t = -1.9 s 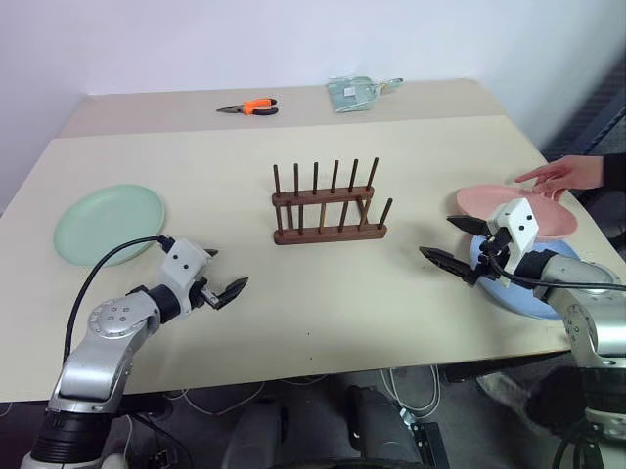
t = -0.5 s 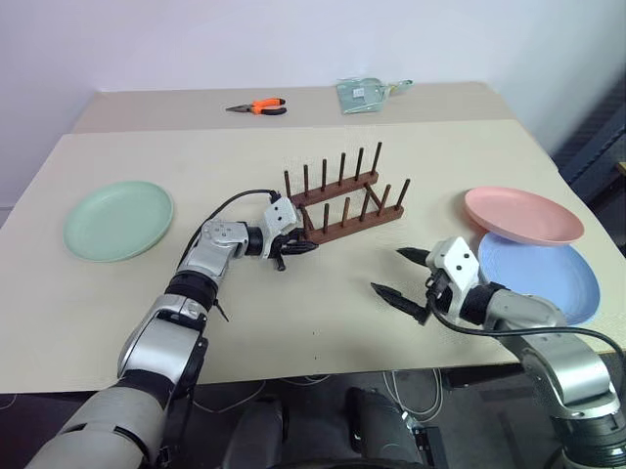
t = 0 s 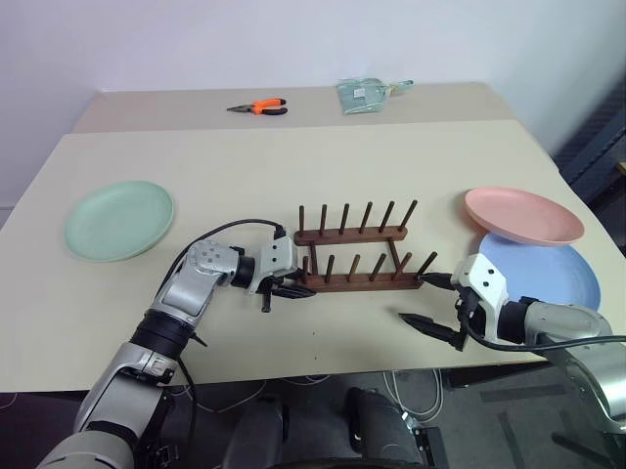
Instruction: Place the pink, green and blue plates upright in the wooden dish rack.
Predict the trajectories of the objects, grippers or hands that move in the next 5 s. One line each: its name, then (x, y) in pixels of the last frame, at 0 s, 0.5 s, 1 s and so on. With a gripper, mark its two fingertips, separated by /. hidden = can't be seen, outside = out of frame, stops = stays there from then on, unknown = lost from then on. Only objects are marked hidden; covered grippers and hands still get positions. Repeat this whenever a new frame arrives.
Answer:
wooden dish rack: (359, 254) (353, 253) (354, 245) (345, 220) (345, 209) (348, 206) (348, 206) (356, 207) (356, 207) (353, 207) (350, 206)
pink plate: (523, 215) (514, 210) (514, 210) (512, 210) (512, 210) (513, 209) (516, 200) (441, 115) (418, 116) (412, 143) (407, 170)
blue plate: (539, 278) (530, 272) (530, 272) (529, 272) (528, 272) (531, 272) (531, 268) (541, 271) (541, 273) (538, 274) (535, 275)
left gripper: (317, 292)/(306, 273) (294, 300)/(290, 278) (330, 308)/(326, 295) (320, 272)/(314, 262) (311, 254)/(303, 245) (324, 274)/(318, 263) (335, 282)/(331, 270) (326, 277)/(322, 266) (251, 257)/(259, 248) (161, 233)/(184, 227) (70, 209)/(110, 206)
right gripper: (398, 314)/(418, 277) (413, 311)/(416, 306) (391, 278)/(394, 274) (383, 250)/(387, 246) (394, 244)/(400, 236) (474, 245)/(488, 228) (501, 233)/(510, 217) (435, 134)/(439, 127) (393, 143)/(401, 122) (363, 184)/(377, 143) (333, 225)/(352, 163)

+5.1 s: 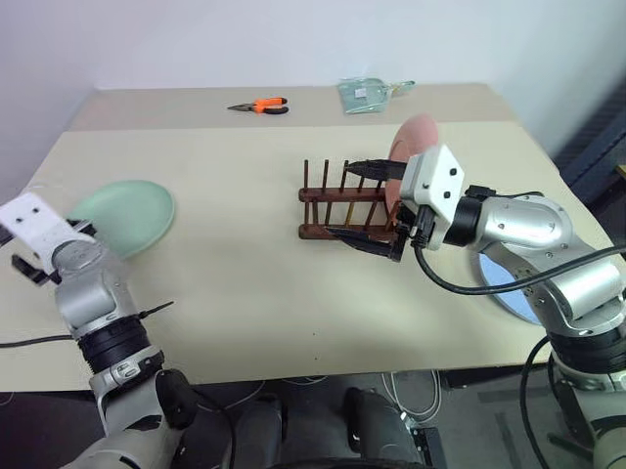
green plate: (120, 220) (173, 168) (243, 89) (289, 92) (325, 73) (355, 95) (357, 135) (355, 167) stops
blue plate: (539, 278) (537, 276) (532, 272) (531, 271) (528, 270) (531, 270) (531, 269) (531, 269) (529, 269) (538, 249) (454, 211)
left gripper: (41, 233)/(90, 225) (112, 190)/(129, 177) (186, 111)/(180, 96) (227, 104)/(222, 92) (49, 37)/(94, 15) (283, 251)/(259, 229) (309, 267)/(289, 241) (315, 262)/(292, 236) (327, 268)/(308, 240) (324, 271)/(306, 241) (311, 268)/(293, 240)
right gripper: (324, 229)/(344, 167) (313, 213)/(331, 150) (292, 192)/(306, 128) (301, 171)/(303, 152) (314, 142)/(315, 133) (348, 94)/(354, 93) (350, 119)/(355, 117) (363, 105)/(390, 82) (456, 283)/(488, 252) (494, 266)/(507, 251) (423, 211)/(433, 200)

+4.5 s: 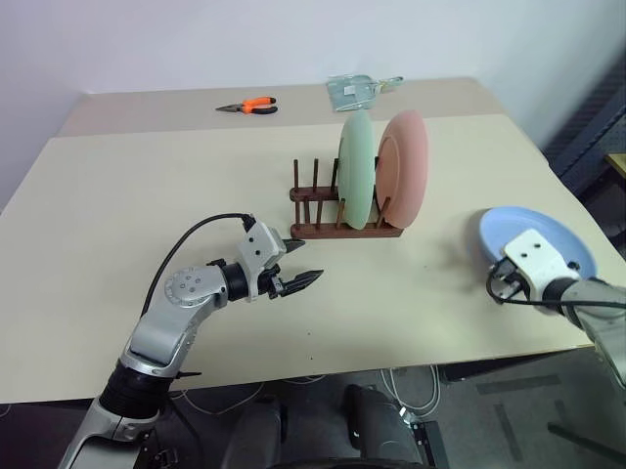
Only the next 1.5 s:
blue plate: (538, 249) (454, 211) (371, 172) (304, 151)
left gripper: (324, 271)/(306, 241) (311, 268)/(293, 240) (299, 264)/(280, 239) (289, 262)/(269, 237)
right gripper: (494, 266)/(507, 251) (423, 211)/(433, 200) (351, 156)/(359, 149) (293, 112)/(298, 109)

